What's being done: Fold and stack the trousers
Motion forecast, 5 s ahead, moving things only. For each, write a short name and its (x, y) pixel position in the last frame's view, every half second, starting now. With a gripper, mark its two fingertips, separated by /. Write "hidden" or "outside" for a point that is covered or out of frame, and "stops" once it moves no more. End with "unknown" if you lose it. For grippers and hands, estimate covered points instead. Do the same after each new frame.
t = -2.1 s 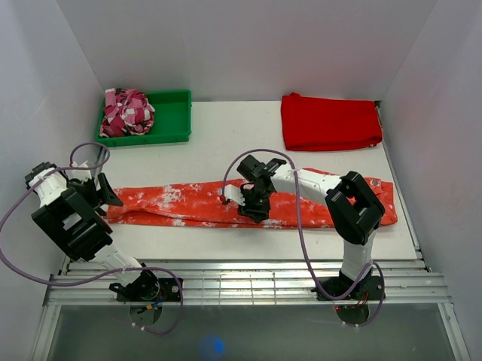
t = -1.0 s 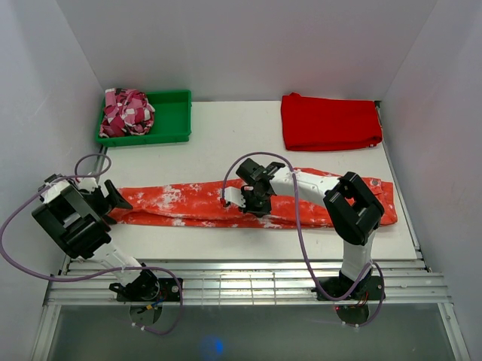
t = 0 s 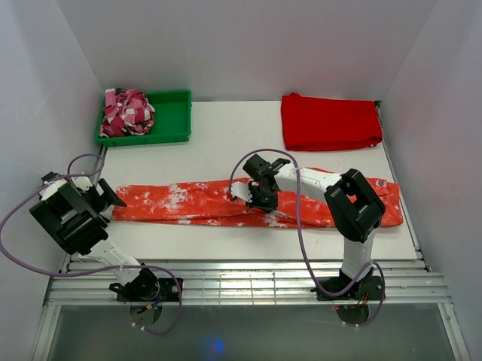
robot's left gripper: (109, 220)/(125, 205) (110, 206)/(120, 199) (110, 177)/(122, 172) (116, 184)/(125, 180) (117, 187)/(126, 183) (121, 186)/(121, 185) (140, 147)/(149, 148) (220, 171)/(225, 174) (224, 181)/(229, 184) (227, 182)/(227, 182) (228, 177)/(228, 177)
robot's right gripper: (266, 211)/(266, 211) (266, 211)/(266, 211) (266, 212)/(266, 212) (266, 212)/(266, 212) (266, 212)/(266, 212) (266, 212)/(266, 212) (266, 212)/(266, 212) (266, 212)/(266, 211) (265, 212)/(265, 212) (263, 213)/(263, 212) (262, 221)/(263, 221)

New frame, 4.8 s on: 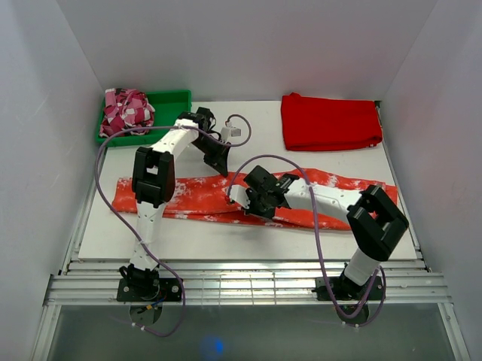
orange-red tie-dye trousers: (261, 199) (263, 200) (264, 201) (264, 202) (261, 203) (259, 203) (260, 203) (258, 210) (253, 212) (251, 214) (250, 215)
robot's left gripper: (227, 176)/(227, 176) (230, 176)/(230, 176) (212, 169)/(222, 170) (145, 192)/(151, 187) (130, 210)/(135, 205) (125, 209)/(134, 202) (139, 166)/(155, 170) (139, 118)/(157, 122) (191, 158)/(204, 162) (248, 165)/(257, 164) (275, 181)/(281, 178)
robot's right gripper: (260, 217)/(260, 216) (263, 219)/(263, 219) (265, 223)/(265, 223) (263, 231)/(264, 217) (302, 222)/(304, 212) (320, 210)/(325, 201) (295, 167)/(301, 161) (293, 185)/(293, 185) (294, 178)/(294, 178) (294, 184)/(294, 183) (291, 201)/(291, 201)

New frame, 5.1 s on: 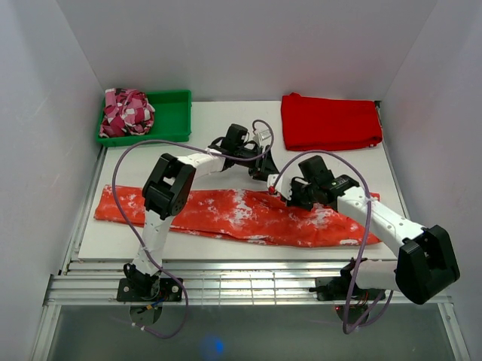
robot's left gripper: (276, 182)/(282, 179) (280, 205)/(289, 201) (287, 198)/(295, 193) (293, 191)/(301, 186) (293, 203)/(300, 195) (306, 169)/(306, 169) (289, 176)/(296, 173) (283, 199)/(283, 199) (281, 207)/(281, 207) (281, 207)/(281, 207) (263, 197)/(271, 203)
robot's right gripper: (291, 203)/(291, 203) (291, 211)/(291, 211) (312, 207)/(320, 191) (348, 235)/(354, 227) (350, 237)/(357, 229) (351, 237)/(357, 228) (356, 241)/(364, 230) (349, 190)/(359, 180) (299, 187)/(308, 180) (295, 201)/(303, 194) (304, 193)/(304, 193)

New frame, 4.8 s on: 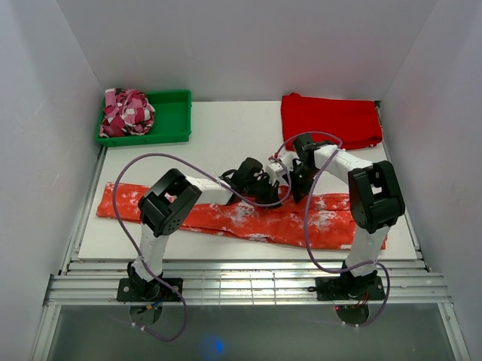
orange-red tie-dye trousers: (252, 217) (258, 214) (261, 213) (259, 206) (258, 205) (258, 204) stops
robot's left gripper: (280, 206)/(280, 206) (228, 169)/(240, 172) (136, 204)/(145, 199) (121, 215)/(128, 210) (125, 205)/(138, 201) (121, 208)/(133, 204) (119, 207)/(128, 204) (120, 207)/(132, 203) stops
robot's right gripper: (297, 201)/(298, 200) (306, 190)/(307, 189) (306, 191)/(307, 190) (301, 180)/(311, 173) (356, 178)/(377, 173) (362, 203)/(374, 204) (371, 192)/(377, 193) (374, 204)/(394, 208) (361, 222)/(377, 228) (366, 217)/(384, 224) (364, 216)/(381, 224)

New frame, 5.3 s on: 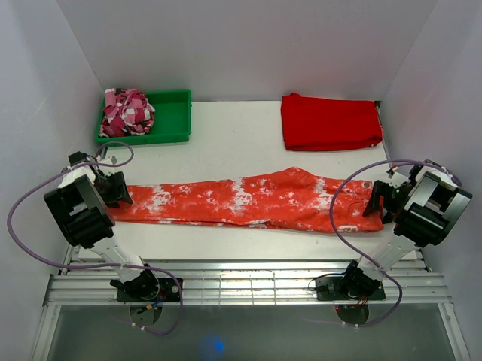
orange-red tie-dye trousers: (256, 202) (255, 199) (254, 197) (254, 197) (254, 196) (255, 195) (254, 196) (250, 196) (252, 196) (262, 198) (273, 201)
robot's left gripper: (120, 206)/(132, 202) (120, 205)/(132, 202) (120, 205)/(132, 202) (121, 204)/(133, 200) (121, 204)/(132, 201) (122, 204)/(128, 203) (126, 190)/(139, 187) (186, 191)/(195, 188) (158, 182)/(166, 175) (96, 195)/(110, 188) (118, 217)/(130, 209)
robot's right gripper: (363, 215)/(380, 222) (368, 204)/(373, 206) (368, 204)/(377, 208) (366, 202)/(373, 206) (371, 195)/(372, 195) (372, 203)/(372, 204) (376, 175)/(397, 174) (296, 194)/(308, 188) (316, 201)/(330, 198) (340, 207)/(357, 203) (356, 188)/(375, 184)

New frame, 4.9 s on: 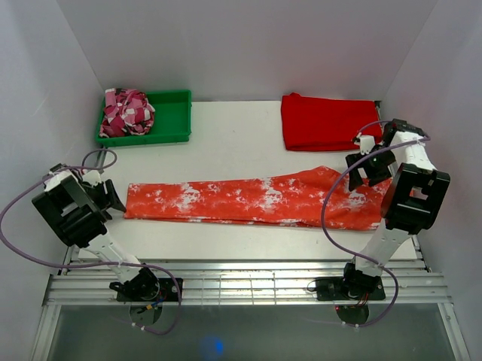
orange-red tie-dye trousers: (273, 201) (274, 201) (253, 195) (249, 194) (258, 195) (265, 197) (269, 197) stops
robot's left gripper: (111, 217)/(125, 210) (136, 210)/(143, 205) (111, 184)/(113, 182) (149, 164)/(151, 164) (214, 179)/(217, 179) (235, 193)/(237, 193) (242, 201)/(244, 202) (246, 200)/(248, 200) (251, 195)/(254, 195) (247, 193)/(268, 192) (200, 171)/(206, 167)
robot's right gripper: (350, 190)/(369, 186) (359, 191)/(378, 188) (359, 191)/(378, 188) (355, 195)/(373, 193) (354, 203)/(372, 201) (352, 207)/(370, 207) (350, 207)/(368, 207) (348, 210)/(366, 209) (346, 217)/(365, 216) (342, 187)/(359, 184) (270, 172)/(277, 163)

